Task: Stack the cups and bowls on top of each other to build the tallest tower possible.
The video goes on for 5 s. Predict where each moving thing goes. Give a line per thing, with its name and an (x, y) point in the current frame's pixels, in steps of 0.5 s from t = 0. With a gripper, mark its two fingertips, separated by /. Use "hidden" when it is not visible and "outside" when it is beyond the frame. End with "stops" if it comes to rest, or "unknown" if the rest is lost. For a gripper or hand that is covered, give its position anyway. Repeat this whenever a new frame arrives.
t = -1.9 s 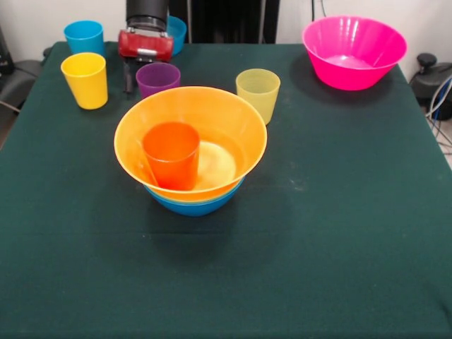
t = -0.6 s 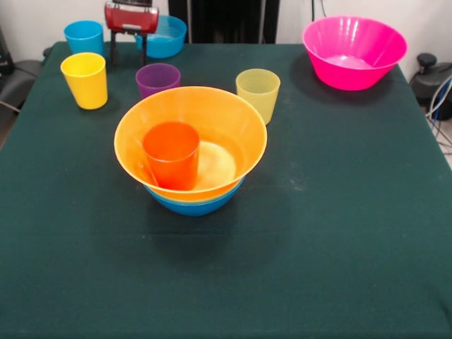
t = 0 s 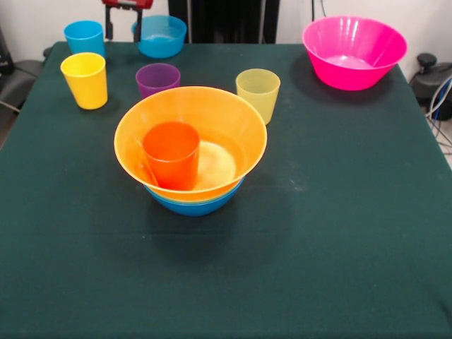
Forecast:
gripper: (136, 43)/(116, 41) (133, 31)/(112, 28) (128, 28)/(108, 26) (124, 29)/(104, 26) (133, 38)/(113, 34) (145, 39)/(126, 34) (147, 29)/(127, 26) (141, 19)/(121, 17) (139, 15)/(119, 12) (147, 12)/(127, 9) (152, 11)/(132, 7)

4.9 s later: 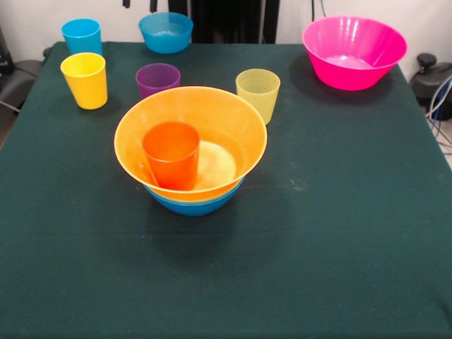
small translucent blue bowl: (166, 32) (166, 32) (166, 32) (166, 32) (167, 32) (161, 32) (158, 32) (158, 32) (158, 32) (156, 32) (153, 31)
gripper: (152, 11)/(132, 7) (151, 11)/(131, 6) (153, 11)/(134, 7) (159, 21)/(141, 16) (168, 25)/(150, 20) (165, 26)/(148, 21) (158, 24)/(148, 22) (153, 23)/(153, 23) (153, 23)/(153, 23) (153, 23)/(153, 23) (149, 26)/(149, 26)

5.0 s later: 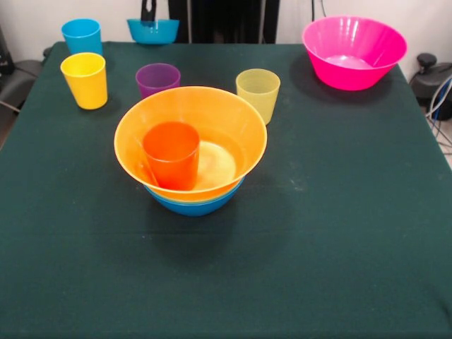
small translucent blue bowl: (153, 31) (149, 30) (139, 30) (135, 29) (132, 29) (129, 30) (128, 30) (127, 31) (123, 33) stops
gripper: (149, 25)/(149, 25) (143, 38)/(143, 38) (138, 51)/(138, 51) (134, 52)/(134, 52) (132, 52)/(132, 52) (129, 52)/(129, 52) (130, 53)/(130, 53) (128, 54)/(128, 54) (123, 54)/(123, 54) stops

